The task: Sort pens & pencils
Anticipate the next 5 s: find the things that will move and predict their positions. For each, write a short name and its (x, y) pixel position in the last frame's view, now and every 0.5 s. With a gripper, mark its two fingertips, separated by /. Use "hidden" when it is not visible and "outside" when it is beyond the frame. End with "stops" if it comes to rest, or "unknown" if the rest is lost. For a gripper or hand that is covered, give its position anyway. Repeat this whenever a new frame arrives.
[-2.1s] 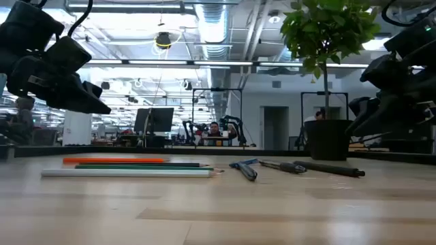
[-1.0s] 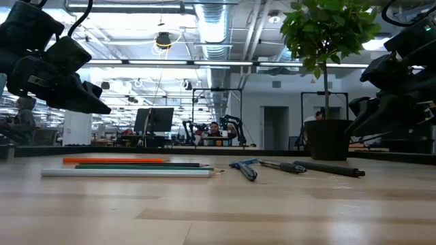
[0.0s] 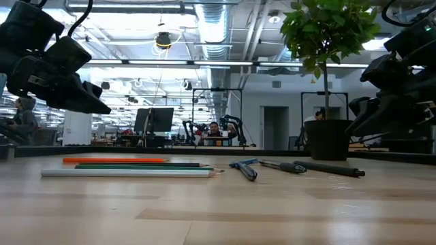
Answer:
robot's left gripper: (107, 113)/(107, 113) (107, 113)/(107, 113) (108, 112)/(108, 112) (108, 112)/(108, 112) (108, 112)/(108, 112) (108, 112)/(108, 112) (112, 111)/(112, 111) (118, 106)/(118, 106) (124, 82)/(124, 82) (130, 59)/(130, 59) (130, 54)/(130, 54)
robot's right gripper: (353, 134)/(345, 134) (353, 134)/(345, 134) (353, 134)/(345, 134) (349, 128)/(341, 128) (349, 127)/(341, 128) (337, 112)/(331, 112) (334, 108)/(328, 107) (333, 107)/(327, 106) (320, 77)/(317, 78) (311, 45)/(309, 49) (302, 40)/(300, 44)

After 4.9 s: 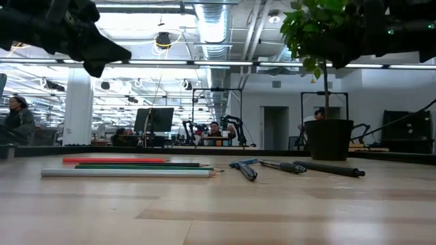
robot's left gripper: (130, 55)/(130, 55) (130, 54)/(130, 54) (133, 48)/(133, 48) (141, 74)/(141, 74) (144, 78)/(144, 78) (146, 84)/(146, 84) (147, 74)/(147, 74) (147, 75)/(147, 75) (146, 76)/(146, 76) (141, 86)/(141, 86) (141, 84)/(141, 84)
robot's right gripper: (304, 43)/(302, 47) (294, 58)/(293, 61) (286, 58)/(286, 61) (267, 70)/(268, 73) (268, 102)/(269, 104) (272, 108)/(271, 109) (279, 117)/(276, 118) (294, 123)/(289, 125) (283, 138)/(278, 138) (261, 132)/(255, 131) (257, 132)/(253, 132)

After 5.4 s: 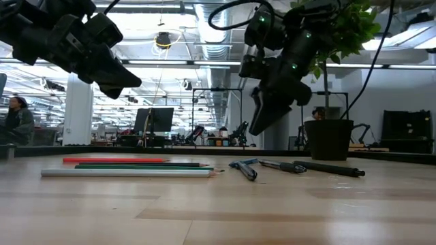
robot's left gripper: (140, 82)/(140, 82) (141, 81)/(141, 81) (141, 80)/(141, 80) (141, 80)/(141, 80) (142, 80)/(142, 80) (144, 73)/(144, 73) (144, 73)/(144, 73) (144, 73)/(144, 73) (144, 71)/(144, 71) (145, 70)/(145, 70) (144, 68)/(144, 68)
robot's right gripper: (254, 132)/(251, 130) (250, 129)/(245, 127) (254, 131)/(255, 131) (265, 127)/(272, 127) (282, 128)/(290, 128) (294, 127)/(302, 127) (304, 132)/(313, 133) (302, 140)/(311, 142) (311, 147)/(320, 149) (303, 167)/(313, 167) (295, 164)/(304, 165)

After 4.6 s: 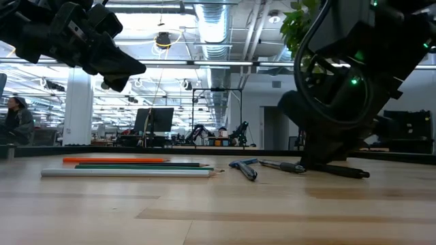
black pen: (333, 170) (334, 170) (334, 170) (334, 170) (334, 170) (334, 170) (335, 170) (335, 170) (332, 167) (324, 161) (315, 154)
robot's right gripper: (303, 167)/(312, 167) (292, 164)/(301, 164) (292, 162)/(301, 162) (294, 164)/(303, 164) (295, 165)/(304, 165) (297, 165)/(303, 165) (298, 165)/(302, 165) (298, 165)/(302, 165) (299, 165)/(302, 165) (295, 160)/(298, 160) (289, 156)/(292, 156)

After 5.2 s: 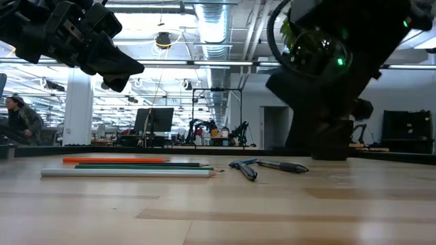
black pen: (312, 152) (303, 95) (307, 66) (338, 34) hidden hidden hidden hidden hidden hidden hidden
robot's left gripper: (142, 68)/(142, 68) (142, 69)/(142, 69) (146, 72)/(146, 72) (146, 72)/(146, 72) (144, 69)/(144, 69) (139, 34)/(139, 34) stops
robot's right gripper: (287, 145)/(290, 145) (280, 91)/(283, 92) (282, 64)/(284, 65) (303, 32)/(303, 35) outside/(375, 2) outside outside outside outside (335, 58)/(337, 60) (308, 70)/(310, 71)

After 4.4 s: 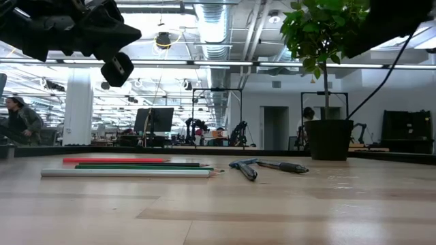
robot's left gripper: (140, 34)/(140, 34) (140, 36)/(140, 36) (144, 44)/(144, 44) (146, 51)/(146, 51) (148, 54)/(148, 54) (145, 52)/(144, 49) (151, 61)/(149, 55) (140, 93)/(139, 88) (132, 111)/(131, 108) (132, 116)/(132, 114) (144, 118)/(143, 116)
robot's right gripper: (347, 54)/(347, 56) (310, 64)/(312, 65) (298, 106)/(301, 104) (286, 104)/(290, 103) (276, 99)/(285, 99) (275, 97)/(283, 97) (271, 96)/(279, 95) (272, 98)/(279, 97) stops

